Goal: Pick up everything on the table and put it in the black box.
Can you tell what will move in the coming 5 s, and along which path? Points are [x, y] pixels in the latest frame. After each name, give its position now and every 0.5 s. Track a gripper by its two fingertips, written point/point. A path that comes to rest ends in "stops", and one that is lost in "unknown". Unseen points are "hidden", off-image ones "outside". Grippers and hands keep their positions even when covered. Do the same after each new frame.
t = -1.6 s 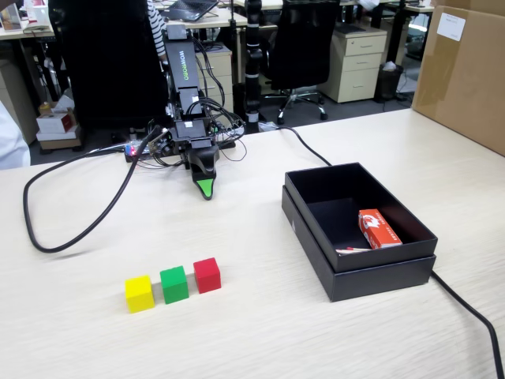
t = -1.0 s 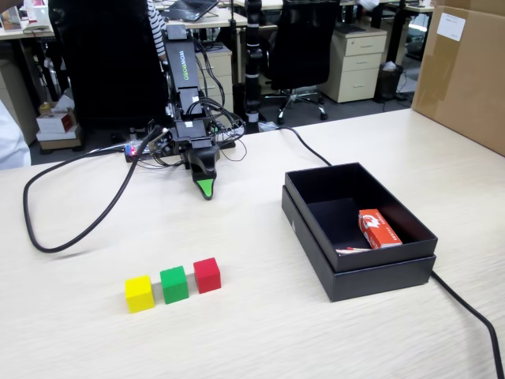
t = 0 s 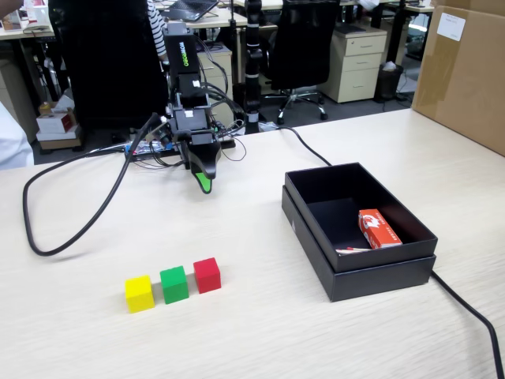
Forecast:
yellow cube: [140, 294] [140, 294] [140, 294] [140, 294] [140, 294] [146, 271] [161, 214] [213, 193] [292, 196] [340, 201] [342, 207]
black robot gripper: [207, 192]/[211, 178] [181, 215]/[181, 210] [155, 237]/[150, 243] [139, 263]/[130, 279] [139, 283]/[129, 306] [144, 266]/[136, 287] [160, 216]/[155, 230] [211, 196]/[214, 207] [286, 198]/[299, 206] [331, 200]/[353, 208] [305, 179]/[331, 177]

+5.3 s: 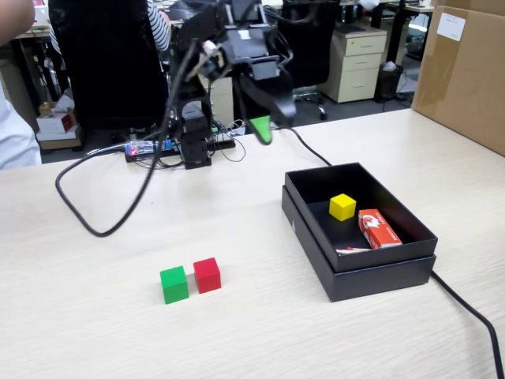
green cube: [174, 285] [174, 285] [174, 285] [174, 285] [170, 279] [187, 244] [248, 182] [302, 164] [329, 195] [329, 205] [328, 215]
black robot gripper: [266, 143]/[288, 125] [228, 192]/[240, 187] [191, 240]/[192, 250] [171, 273]/[168, 292] [171, 274]/[172, 293] [188, 244]/[191, 259] [243, 184]/[257, 194] [294, 164]/[315, 172] [311, 189]/[332, 196] [283, 188]/[303, 191] [256, 187]/[274, 186]

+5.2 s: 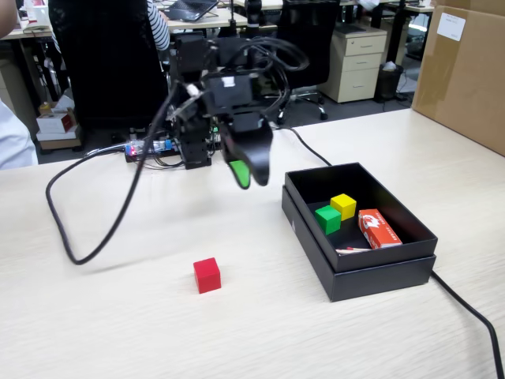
red cube: [208, 276] [208, 276] [208, 276] [208, 274] [215, 263] [254, 238] [292, 212] [315, 200] [312, 205] stops
black robot gripper: [245, 187]/[263, 184] [206, 222]/[210, 227] [203, 260]/[205, 275] [206, 271]/[210, 288] [213, 263]/[217, 278] [250, 238]/[259, 250] [287, 213]/[301, 222] [307, 194]/[331, 200] [287, 178]/[318, 176] [237, 165]/[254, 160] [208, 176]/[214, 172]

